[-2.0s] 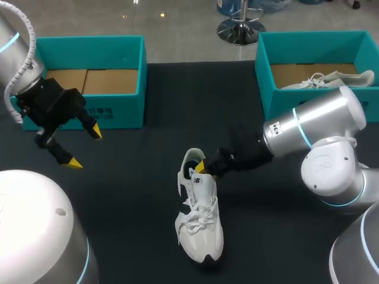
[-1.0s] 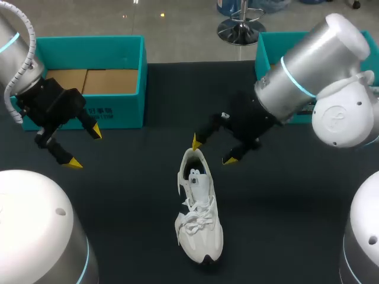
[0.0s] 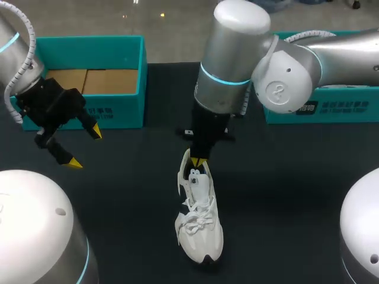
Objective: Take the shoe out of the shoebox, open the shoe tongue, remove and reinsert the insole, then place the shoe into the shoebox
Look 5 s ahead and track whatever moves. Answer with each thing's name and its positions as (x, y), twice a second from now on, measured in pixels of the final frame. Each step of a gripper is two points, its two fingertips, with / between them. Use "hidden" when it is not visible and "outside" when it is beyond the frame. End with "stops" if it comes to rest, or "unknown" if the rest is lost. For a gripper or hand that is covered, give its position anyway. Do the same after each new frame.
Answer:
robot's right gripper: (195, 164)/(195, 164) (197, 176)/(197, 176) (196, 184)/(196, 184) (189, 178)/(189, 178) (192, 180)/(192, 180) (193, 182)/(193, 182) (197, 183)/(197, 183) (187, 184)/(203, 183) (180, 183)/(207, 181) (180, 176)/(211, 173) (184, 174)/(218, 171)

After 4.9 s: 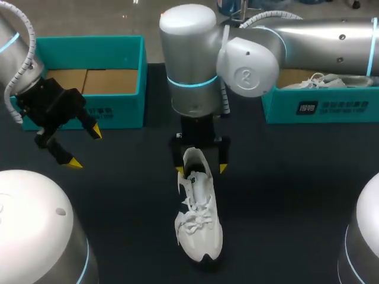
robot's right gripper: (185, 174)/(218, 171) (191, 178)/(210, 177) (202, 179)/(202, 179) (196, 181)/(196, 181) (196, 166)/(196, 166) (183, 162)/(205, 154) (180, 164)/(208, 149) (196, 168)/(211, 145) (204, 170)/(210, 144) (194, 163)/(195, 137) (192, 170)/(193, 145)

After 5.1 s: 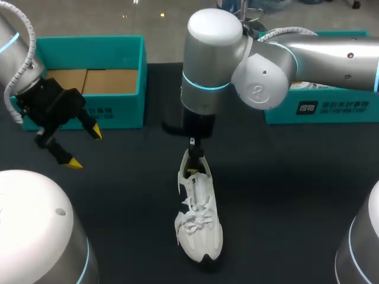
white sneaker: (198, 207) (198, 207) (199, 209) (219, 176) (239, 123) (231, 109) (243, 90) (271, 72) (300, 55) (328, 39) (346, 26)
robot's right gripper: (191, 171)/(192, 146) (191, 173)/(192, 149) (195, 161)/(196, 154) (198, 145)/(199, 143) (218, 79)/(218, 77) (211, 54)/(211, 51) (215, 50)/(215, 48) (283, 14)/(284, 12) outside outside outside

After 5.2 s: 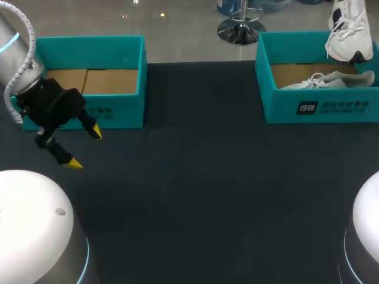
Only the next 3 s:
white sneaker: (351, 22) (340, 29) (330, 33) (319, 26) (318, 33) (320, 39) (321, 47)
robot's right gripper: outside (354, 4)/(355, 2) (359, 12)/(361, 11) (359, 7)/(362, 7) (360, 20)/(363, 20) (367, 25)/(370, 25) (365, 35)/(368, 34)

